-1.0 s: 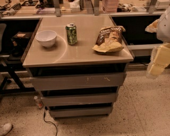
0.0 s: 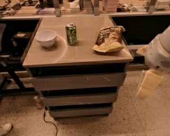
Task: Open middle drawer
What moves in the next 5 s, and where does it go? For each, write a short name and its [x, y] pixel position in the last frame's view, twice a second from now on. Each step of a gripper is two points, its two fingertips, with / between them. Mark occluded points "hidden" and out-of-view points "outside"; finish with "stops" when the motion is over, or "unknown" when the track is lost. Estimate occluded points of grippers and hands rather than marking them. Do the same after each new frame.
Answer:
robot gripper: [140, 98]/[137, 52] [129, 115]/[126, 71] [120, 122]/[121, 80] [109, 128]/[114, 90] [105, 128]/[110, 93] [100, 128]/[107, 95] [95, 125]/[104, 98] [94, 123]/[103, 97] [92, 119]/[102, 95] [91, 116]/[100, 94] [90, 115]/[99, 94]

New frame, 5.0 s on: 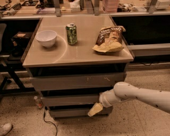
gray drawer: [79, 91] [79, 91] [79, 91] [79, 91] [79, 91] [79, 96] [79, 98] [79, 100] [79, 103] [80, 106] [80, 107]
robot gripper: [90, 115]/[99, 94] [89, 112]/[98, 93] [88, 109]/[97, 91] [88, 109]/[97, 92] [88, 110]/[96, 94] [90, 112]/[98, 96] [91, 115]/[100, 99] [94, 119]/[103, 102] [98, 123]/[107, 106] [100, 125]/[110, 109] [101, 127]/[111, 111]

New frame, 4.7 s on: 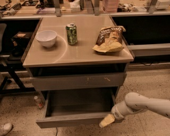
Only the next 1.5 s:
robot gripper: [101, 126]/[110, 110] [102, 128]/[111, 112] [103, 129]/[112, 113] [103, 130]/[113, 114]

